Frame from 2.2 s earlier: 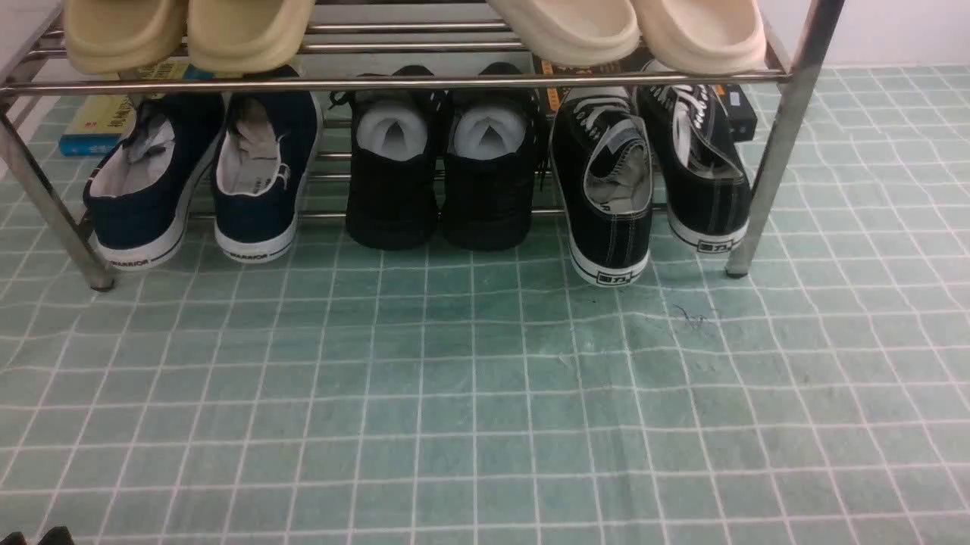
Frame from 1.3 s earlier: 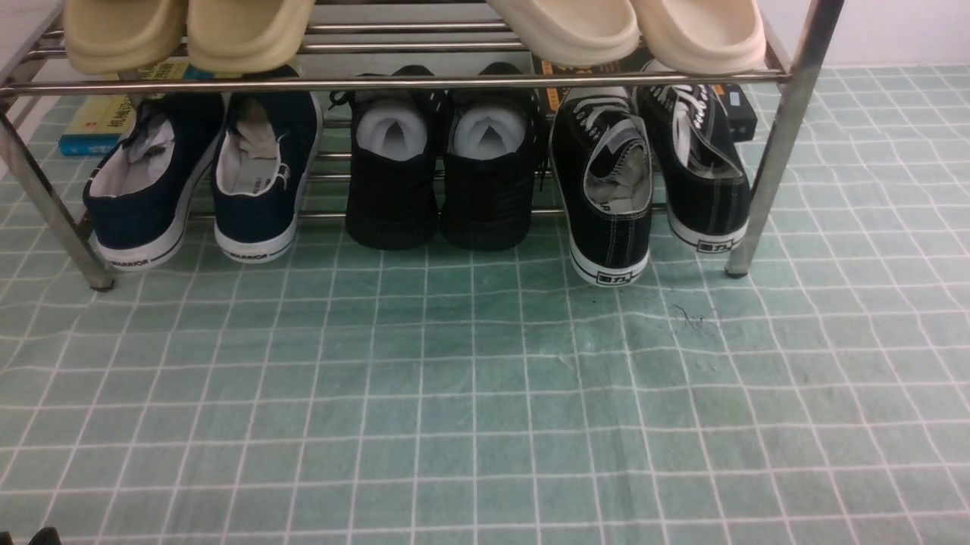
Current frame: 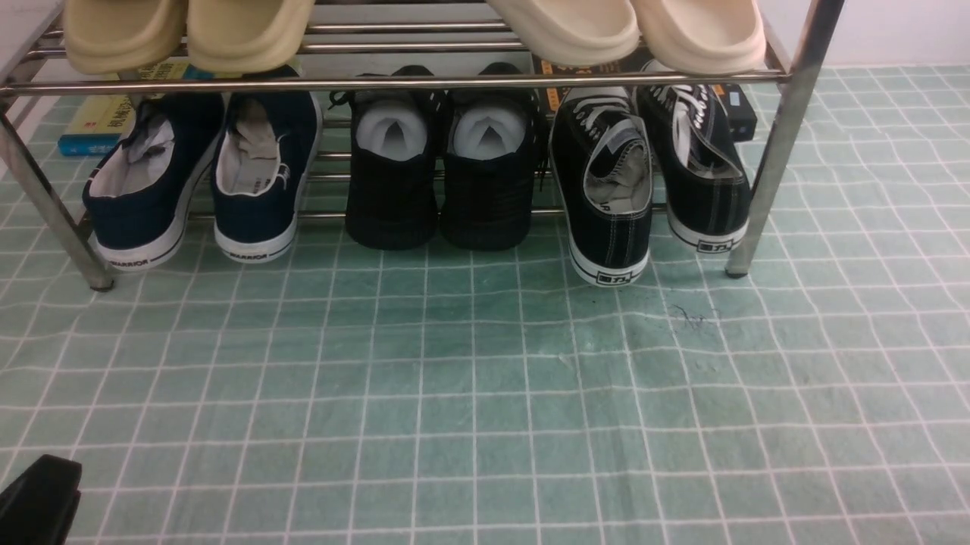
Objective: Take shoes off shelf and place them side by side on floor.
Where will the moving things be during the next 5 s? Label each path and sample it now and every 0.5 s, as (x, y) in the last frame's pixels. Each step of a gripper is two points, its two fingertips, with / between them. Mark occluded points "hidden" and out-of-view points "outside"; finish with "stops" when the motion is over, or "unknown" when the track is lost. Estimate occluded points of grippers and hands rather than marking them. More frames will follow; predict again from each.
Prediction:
navy slip-on shoe: (153, 177) (153, 177) (153, 177) (153, 177) (153, 177) (154, 178) (155, 179) (154, 178) (153, 177) (90, 235) (25, 217)
robot's left gripper: (54, 496)/(54, 473) (43, 439)/(43, 439) (205, 489)/(208, 487) (17, 213)/(64, 203) (38, 185)/(86, 173) (63, 192)/(113, 186) (78, 195)/(126, 190) (89, 206)/(135, 202) (95, 214)/(102, 213) (12, 224)/(20, 223) outside

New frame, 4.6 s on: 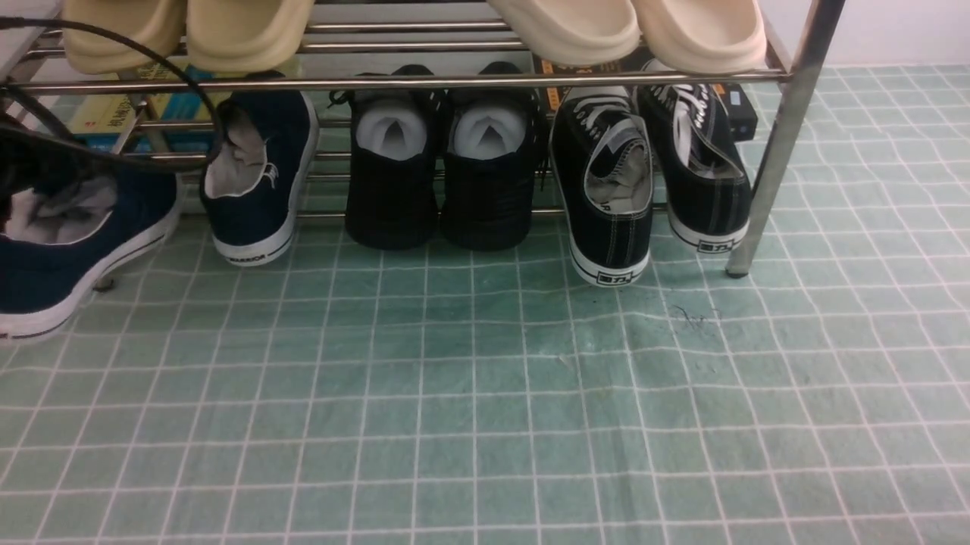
navy slip-on shoe: (76, 248) (12, 209) (72, 299) (132, 389) (152, 398) (162, 403) stops
navy slip-on shoe: (259, 171) (259, 171) (259, 171) (259, 171) (259, 171) (259, 171) (259, 171) (259, 171) (259, 171) (257, 184) (263, 236)
robot's left gripper: outside outside (6, 489)/(14, 485) (53, 420)/(60, 416) (91, 415)/(100, 410) (30, 417)/(88, 392) (42, 461)/(42, 461) (103, 325)/(136, 314) (162, 198)/(217, 173) (216, 198)/(227, 192) (203, 255)/(207, 254)

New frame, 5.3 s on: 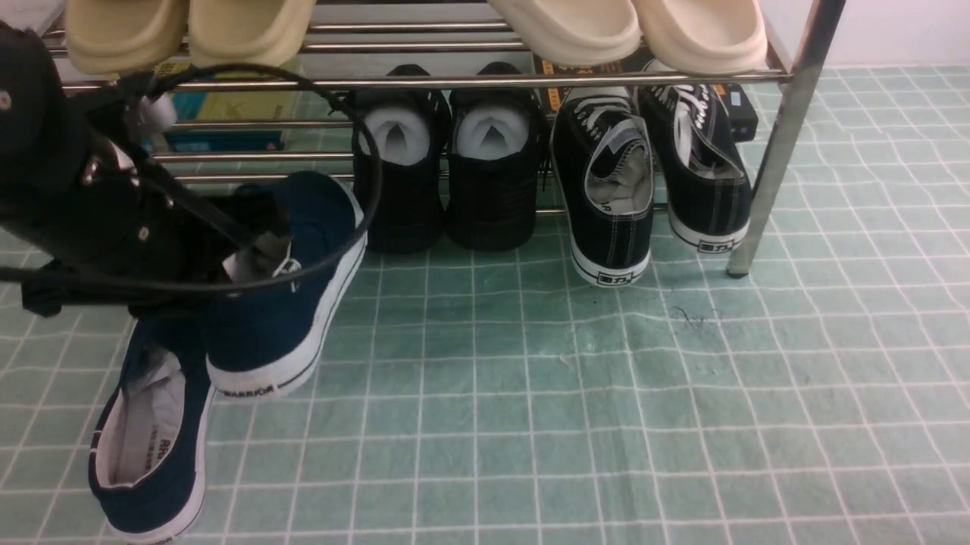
navy slip-on shoe: (279, 286) (283, 374) (273, 354) (282, 373) (282, 383) stops
robot's left gripper: (224, 298)/(229, 296) (223, 383)/(228, 381) (224, 382)/(229, 380) (223, 394)/(255, 382) (59, 351)/(59, 351) (13, 491)/(13, 491) outside (27, 508)/(33, 509) (22, 523)/(30, 523) outside outside

